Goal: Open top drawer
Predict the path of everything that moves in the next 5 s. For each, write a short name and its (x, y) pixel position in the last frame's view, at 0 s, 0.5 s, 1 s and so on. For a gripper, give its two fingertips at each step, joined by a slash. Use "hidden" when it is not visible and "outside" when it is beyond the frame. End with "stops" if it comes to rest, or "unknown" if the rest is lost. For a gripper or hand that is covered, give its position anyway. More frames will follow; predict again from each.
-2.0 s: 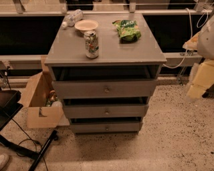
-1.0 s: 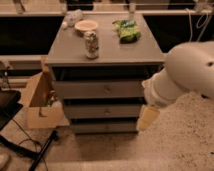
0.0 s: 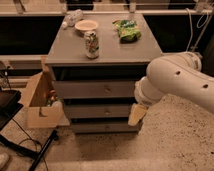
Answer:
robot gripper: (131, 124)/(136, 85) (136, 114)/(141, 80) (142, 105)/(145, 75) (141, 102)/(144, 74) (140, 101)/(142, 74) (139, 101)/(140, 73) (138, 99)/(139, 79) (138, 97)/(138, 87) (140, 94)/(139, 91) stops

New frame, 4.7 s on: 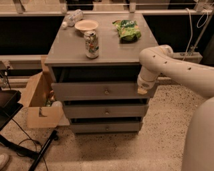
gray top drawer: (105, 72) (105, 72) (105, 72) (105, 72) (105, 72) (105, 72) (105, 72) (105, 72) (105, 72) (105, 76) (105, 78)
robot gripper: (140, 94)/(139, 91) (140, 94)/(139, 91) (139, 97)/(139, 89) (138, 100)/(139, 85) (139, 103)/(140, 82) (139, 105)/(140, 80) (138, 106)/(140, 78) (138, 106)/(138, 78) (137, 105)/(138, 80) (139, 99)/(139, 90) (140, 97)/(139, 94)

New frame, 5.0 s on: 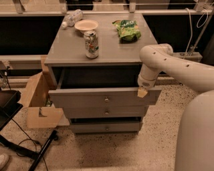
gray top drawer: (105, 78) (105, 78) (105, 79) (106, 82) (106, 84) (106, 86) (106, 89) (106, 90) (106, 90) (106, 91) (106, 92)
robot gripper: (140, 97)/(139, 94) (140, 98)/(139, 94) (140, 99)/(139, 95) (140, 101)/(139, 98) (139, 103)/(139, 100) (140, 106)/(139, 102) (140, 109)/(139, 105) (140, 110)/(139, 106) (139, 111)/(139, 105) (137, 118)/(139, 96) (136, 123)/(138, 97)

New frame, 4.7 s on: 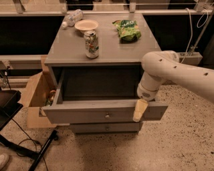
gray top drawer: (106, 91) (106, 93) (106, 95) (106, 98) (106, 100) (106, 103) (106, 105) (106, 107) stops
robot gripper: (136, 121)/(138, 93) (136, 124)/(138, 99) (136, 128)/(138, 105) (137, 130)/(138, 111) (138, 128)/(138, 118) (138, 128)/(138, 124) (139, 130)/(138, 126) (139, 131)/(139, 128) (140, 132)/(140, 129) (140, 133)/(140, 128) (139, 141)/(140, 120)

